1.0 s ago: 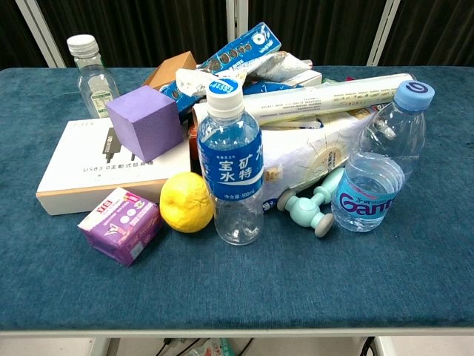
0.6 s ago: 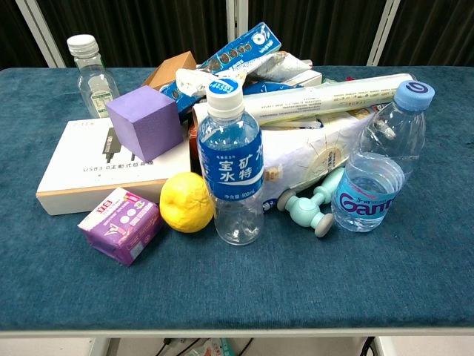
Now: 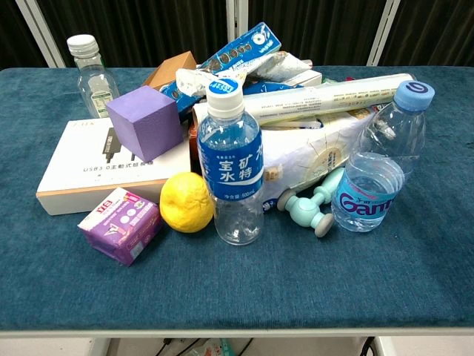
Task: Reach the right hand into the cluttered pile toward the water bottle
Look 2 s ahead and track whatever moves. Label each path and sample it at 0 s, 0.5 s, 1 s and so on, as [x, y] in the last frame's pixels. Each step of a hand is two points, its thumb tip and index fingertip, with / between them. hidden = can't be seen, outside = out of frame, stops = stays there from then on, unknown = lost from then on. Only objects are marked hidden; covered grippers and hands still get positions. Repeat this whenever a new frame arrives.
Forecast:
clear Ganten water bottle with blue cap: [381, 159] [381, 159] [378, 154] [407, 103] [345, 35]
right robot hand: outside [390, 214]/[396, 128] [366, 194]/[370, 144] [394, 140]/[397, 91] outside

